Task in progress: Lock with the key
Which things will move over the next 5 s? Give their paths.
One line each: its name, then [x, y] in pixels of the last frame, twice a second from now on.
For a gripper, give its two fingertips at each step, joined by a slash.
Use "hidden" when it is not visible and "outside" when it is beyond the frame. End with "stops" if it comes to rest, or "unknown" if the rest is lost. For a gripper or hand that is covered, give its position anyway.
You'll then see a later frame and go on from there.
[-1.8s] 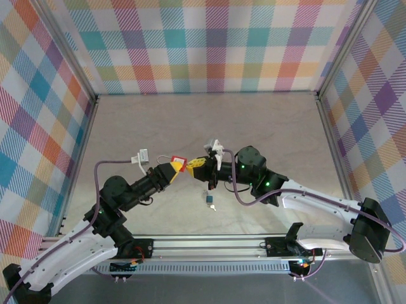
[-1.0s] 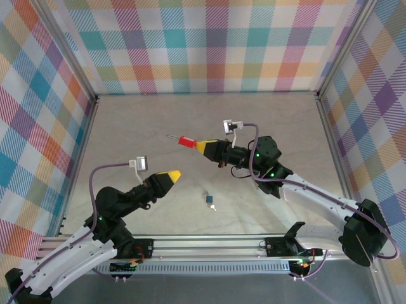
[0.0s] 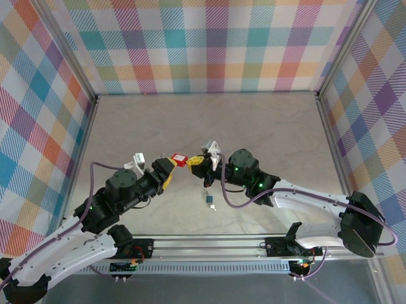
red padlock: [177, 159] [175, 161] [174, 162] [174, 162] [179, 154] [184, 146] [181, 156] [176, 161] [174, 163] stops
small silver key: [188, 163] [186, 164] [184, 166] [184, 166] [189, 160] [194, 154] [191, 161] [185, 167] [183, 168] stops
robot's left gripper: [172, 174]/[177, 163] [175, 173]/[179, 162] [174, 168]/[175, 165] [176, 168]/[177, 165] [178, 166]/[179, 164] [178, 167]/[179, 167] [170, 162]/[174, 155] [171, 174]/[178, 165] [176, 166]/[176, 165] stops
robot's right gripper: [187, 163]/[187, 163] [182, 171]/[182, 171] [182, 170]/[182, 169] [183, 169]/[183, 169] [187, 167]/[187, 167] [195, 155]/[195, 155] [190, 163]/[191, 163] [185, 169]/[185, 168] [181, 171]/[181, 171] [181, 172]/[182, 172] [184, 169]/[185, 169]

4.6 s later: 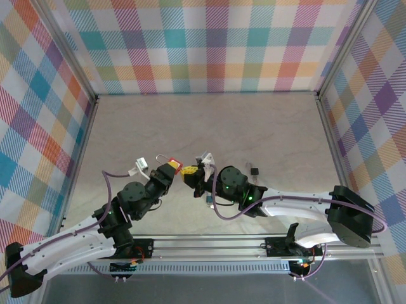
robot's right gripper: [181, 172]/[181, 171] [185, 169]/[186, 169] [188, 168]/[188, 168] [204, 149]/[204, 150] [198, 151]/[207, 153] [181, 177]/[187, 172] [184, 176]/[188, 172] [185, 175]/[186, 173] [184, 175]/[186, 173] [184, 174]/[185, 172] [180, 177]/[184, 171]

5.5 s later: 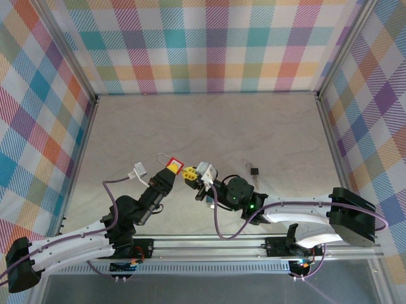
red padlock: [172, 164] [174, 165] [176, 165] [173, 164] [175, 159] [180, 161] [184, 163] [186, 164] [187, 165] [188, 167] [189, 168]
small silver key: [183, 172] [185, 173] [186, 174] [184, 172] [187, 170] [189, 173] [192, 177] [193, 178] [194, 179] [195, 179] [197, 182]
robot's left gripper: [176, 166]/[176, 165] [179, 166]/[179, 166] [179, 168]/[180, 168] [177, 167]/[177, 167] [177, 159]/[178, 159] [189, 166]/[191, 167] [187, 167]/[190, 168] [188, 167]/[191, 168] [190, 168]/[193, 170] [190, 171]/[192, 172] [189, 176]/[190, 178]
robot's right gripper: [183, 172]/[183, 172] [186, 172]/[187, 171] [191, 170]/[191, 170] [199, 157]/[201, 157] [194, 166]/[200, 161] [195, 181]/[202, 169] [193, 187]/[200, 177] [190, 184]/[195, 176] [193, 179]/[194, 177] [194, 180]/[195, 180] [202, 184]/[202, 184]

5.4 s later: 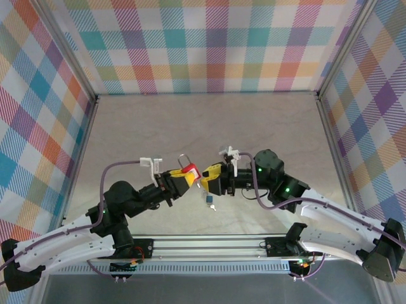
red padlock: [190, 170] [194, 161] [195, 155] [195, 156] [194, 157] [192, 156] [191, 162] [190, 165] [192, 161] [194, 155] [193, 153]
small silver key: [198, 184] [200, 175] [200, 170] [201, 170] [200, 170] [199, 169] [198, 174] [199, 178] [199, 174] [200, 170] [200, 168]
robot's left gripper: [193, 173]/[194, 175] [195, 165]/[198, 166] [195, 158]/[198, 159] [196, 159]/[199, 160] [195, 161]/[198, 162] [194, 160]/[197, 161] [193, 165]/[195, 167] [192, 168]/[193, 169] [194, 164]/[196, 166] [196, 159]/[199, 160] [196, 156]/[199, 157]
robot's right gripper: [201, 181]/[203, 174] [203, 175]/[209, 167] [200, 180]/[204, 174] [199, 175]/[203, 170] [198, 173]/[201, 169] [198, 171]/[198, 170] [199, 175]/[199, 175] [202, 176]/[202, 176] [199, 178]/[203, 168] [198, 180]/[204, 170] [198, 173]/[204, 167]

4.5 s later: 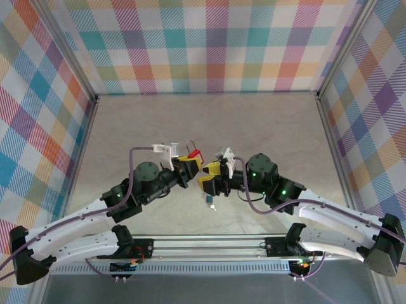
red padlock: [194, 155] [193, 153] [193, 152] [194, 151] [197, 159] [196, 163] [194, 165] stops
small silver key: [200, 170] [200, 168] [199, 166] [201, 165] [203, 173] [204, 176] [202, 177] [200, 178] stops
robot's left gripper: [196, 159]/[199, 160] [196, 156]/[199, 157] [195, 155]/[198, 155] [196, 154]/[199, 155] [198, 162]/[200, 163] [198, 167]/[200, 169] [198, 170]/[199, 172] [195, 170]/[197, 172] stops
robot's right gripper: [198, 180]/[204, 170] [198, 173]/[204, 166] [194, 167]/[197, 164] [197, 166]/[198, 166] [199, 174]/[199, 173] [202, 178]/[202, 177] [204, 179]/[205, 173] [199, 181]/[203, 172] [199, 179]/[202, 175] [198, 178]/[198, 177] [199, 179]/[199, 178]

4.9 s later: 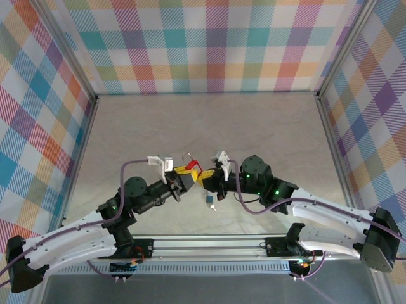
red padlock: [192, 165] [192, 168] [193, 167] [195, 161] [199, 148] [200, 153] [199, 153] [197, 153] [195, 154] stops
small silver key: [199, 178] [201, 181] [202, 179] [203, 174] [206, 162] [206, 167] [204, 166] stops
robot's left gripper: [194, 169]/[196, 171] [193, 170]/[194, 172] [195, 175]/[197, 176] [197, 165]/[199, 167] [201, 151]/[202, 153] [202, 157]/[204, 158] [201, 157]/[203, 158] [198, 155]/[200, 156] [195, 155]/[198, 156] stops
robot's right gripper: [198, 178]/[198, 178] [201, 179]/[201, 179] [205, 181]/[205, 173] [209, 173]/[219, 160] [207, 175]/[216, 164] [200, 170]/[207, 163] [201, 167]/[203, 164] [200, 165]/[201, 165] [198, 167]/[198, 167] [199, 171]/[200, 170] [202, 171]/[202, 171]

